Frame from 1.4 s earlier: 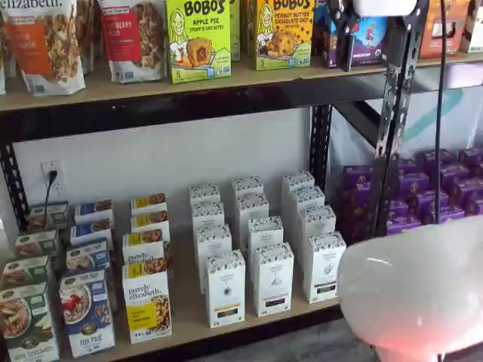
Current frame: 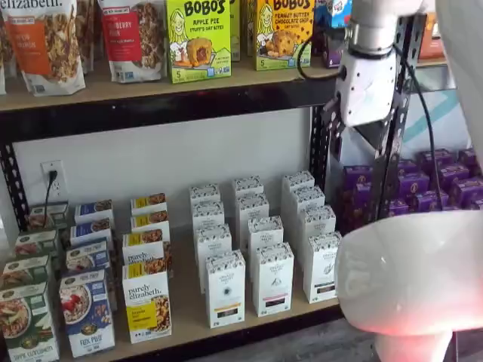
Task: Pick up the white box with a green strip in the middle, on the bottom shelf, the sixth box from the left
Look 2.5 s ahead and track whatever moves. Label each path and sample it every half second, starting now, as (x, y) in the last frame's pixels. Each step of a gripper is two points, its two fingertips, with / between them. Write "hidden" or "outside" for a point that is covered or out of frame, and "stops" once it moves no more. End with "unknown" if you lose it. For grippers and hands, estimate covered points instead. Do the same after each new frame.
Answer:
robot gripper: (337, 159)/(381, 155) (334, 208)/(373, 202) (327, 225)/(365, 219) (320, 242)/(357, 236) (317, 251)/(352, 245) (318, 248)/(352, 242)

